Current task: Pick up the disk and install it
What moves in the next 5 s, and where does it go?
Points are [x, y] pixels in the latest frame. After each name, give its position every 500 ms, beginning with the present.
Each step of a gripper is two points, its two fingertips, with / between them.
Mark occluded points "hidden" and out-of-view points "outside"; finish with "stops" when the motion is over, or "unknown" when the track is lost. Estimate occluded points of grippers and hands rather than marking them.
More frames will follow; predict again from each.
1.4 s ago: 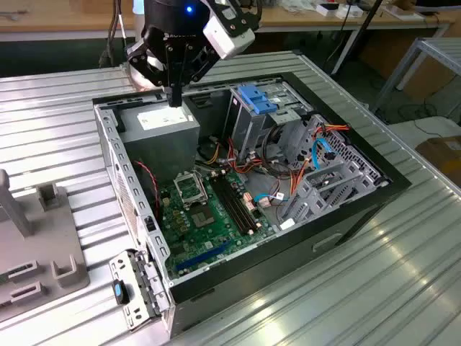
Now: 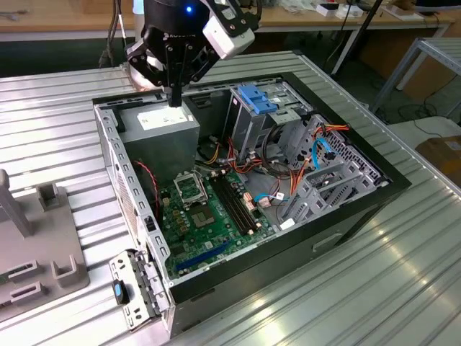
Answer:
gripper: [174, 104]/[174, 104] [172, 104]/[171, 104] [170, 104]/[170, 105] [167, 105]/[166, 105] [161, 106]/[160, 106] [155, 107]/[154, 107] [154, 108]/[153, 108] [144, 109]/[144, 109] [133, 111]/[133, 111] [120, 114]/[120, 114] [108, 116]/[108, 116]

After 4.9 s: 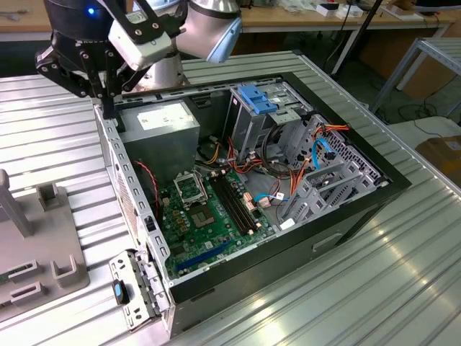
gripper: [111, 115]/[111, 115] [97, 117]/[97, 118] [80, 121]/[80, 121] [65, 123]/[65, 123] [49, 126]/[48, 126] [33, 129]/[33, 129] [21, 131]/[20, 131] [8, 134]/[7, 134] outside outside outside

